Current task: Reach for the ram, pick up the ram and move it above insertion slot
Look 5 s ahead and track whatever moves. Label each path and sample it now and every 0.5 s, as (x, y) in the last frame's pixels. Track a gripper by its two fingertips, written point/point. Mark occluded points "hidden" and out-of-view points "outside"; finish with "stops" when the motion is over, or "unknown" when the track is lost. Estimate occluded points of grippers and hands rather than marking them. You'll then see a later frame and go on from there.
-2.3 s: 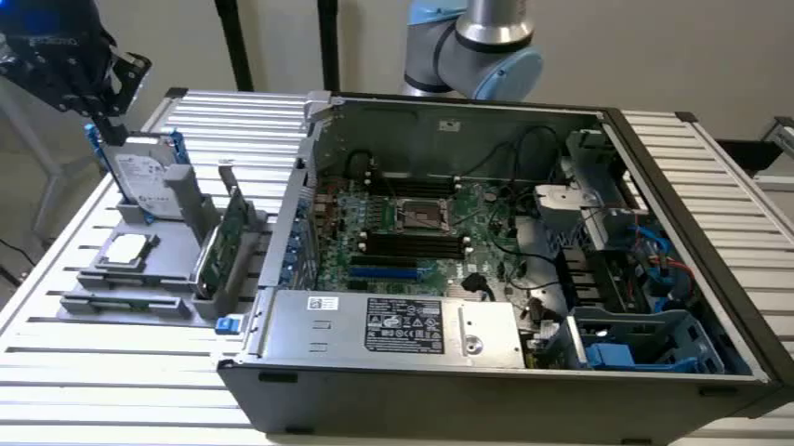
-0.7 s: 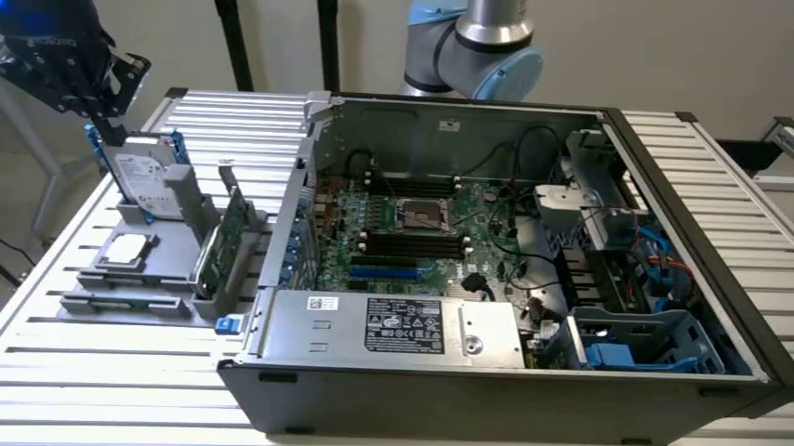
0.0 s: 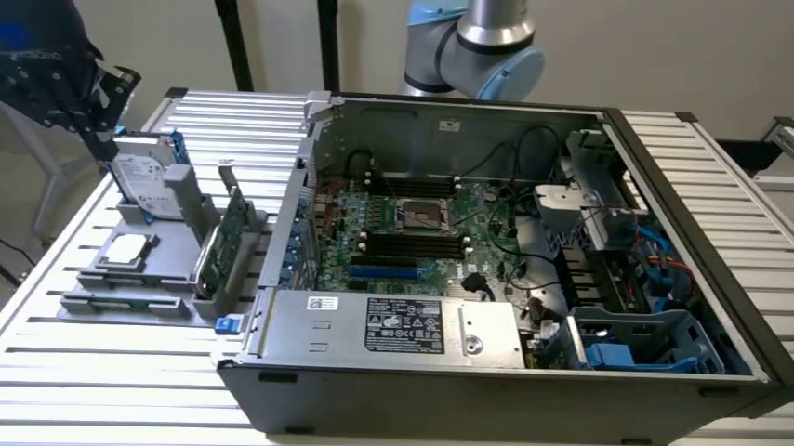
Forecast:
gripper: (111, 155)/(110, 155) (100, 169)/(100, 169) (90, 185)/(89, 185) (81, 199)/(81, 199) stops

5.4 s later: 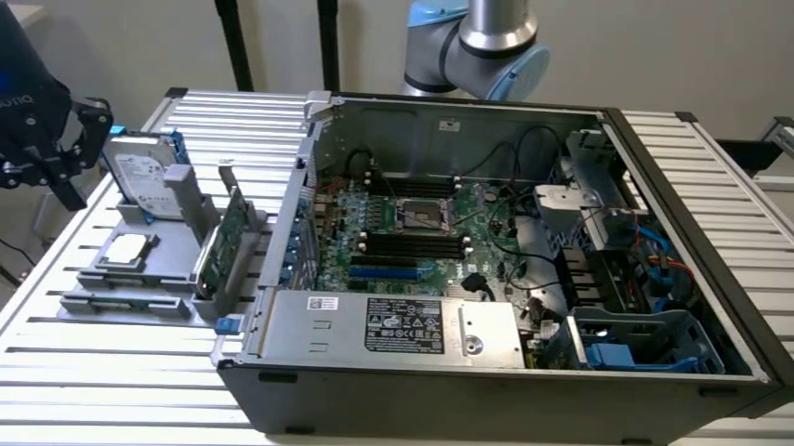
gripper: (79, 203)/(78, 204) (79, 205)/(78, 205) (79, 206)/(78, 206) (79, 207)/(78, 208) (79, 209)/(79, 209) (80, 211)/(79, 211) (80, 213)/(79, 213) (81, 215)/(80, 215) (82, 218)/(82, 218) stops

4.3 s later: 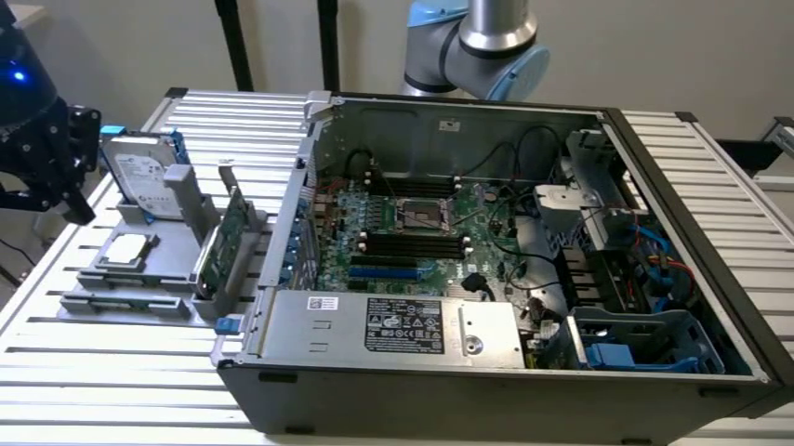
gripper: (83, 219)/(83, 220) (85, 221)/(84, 222) (86, 222)/(86, 222) (87, 221)/(87, 221) (87, 217)/(83, 224) (91, 212)/(78, 233) (91, 216)/(75, 241) (89, 221)/(74, 246) (90, 227)/(74, 252) (93, 233)/(79, 258) (97, 240)/(82, 264)

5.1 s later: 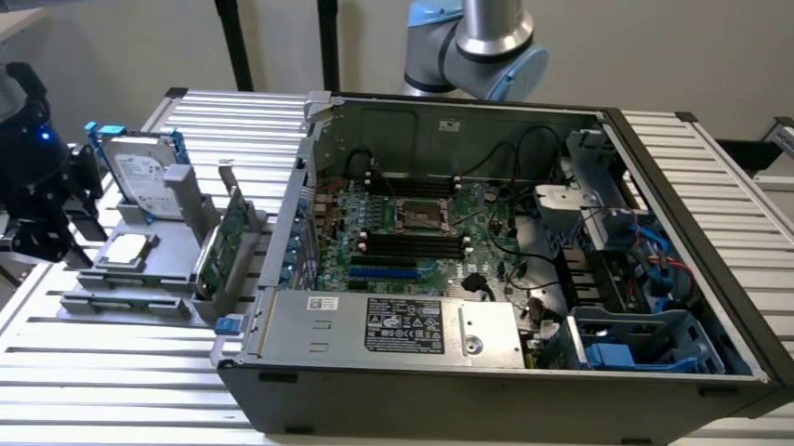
gripper: (97, 241)/(83, 265) (100, 248)/(86, 272) (103, 254)/(90, 279) (106, 260)/(93, 285) (109, 266)/(96, 290) (114, 271)/(101, 295) (119, 275)/(107, 300) (122, 280)/(111, 304) (126, 284)/(114, 308) (129, 288)/(118, 312) (131, 292)/(120, 316)

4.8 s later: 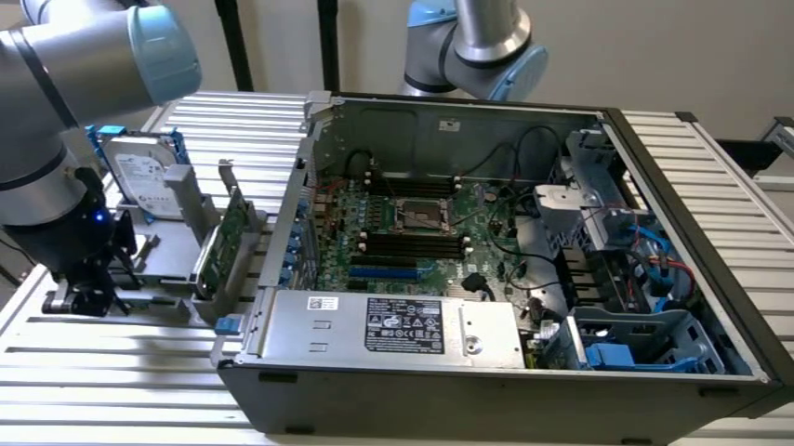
gripper: (130, 291)/(119, 315) (132, 293)/(121, 317) (132, 293)/(122, 317) (134, 293)/(123, 317) (133, 296)/(125, 314) (131, 301)/(127, 309) (130, 304)/(129, 306) (130, 304)/(129, 306) (130, 304)/(129, 306) (128, 301)/(127, 304) (124, 296)/(123, 299)

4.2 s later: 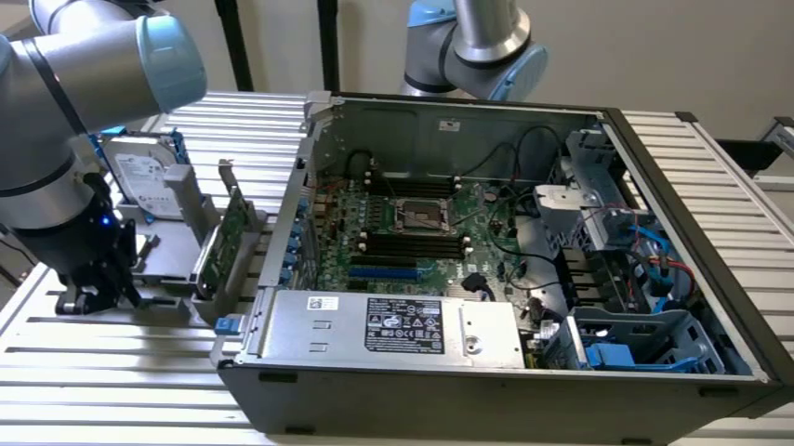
green RAM stick: (122, 302) (116, 295) (111, 287) (106, 280) (103, 270) (107, 258) (117, 244) (129, 229) (143, 214) (157, 199) (174, 187)
gripper: (130, 303)/(128, 306) (127, 300)/(126, 302) (122, 293)/(121, 295) (114, 282)/(113, 284) (110, 270)/(109, 272) (114, 257)/(113, 260) (123, 244)/(122, 247) (137, 229)/(135, 232) (152, 213)/(150, 216) (168, 196)/(167, 199) (187, 185)/(186, 187)

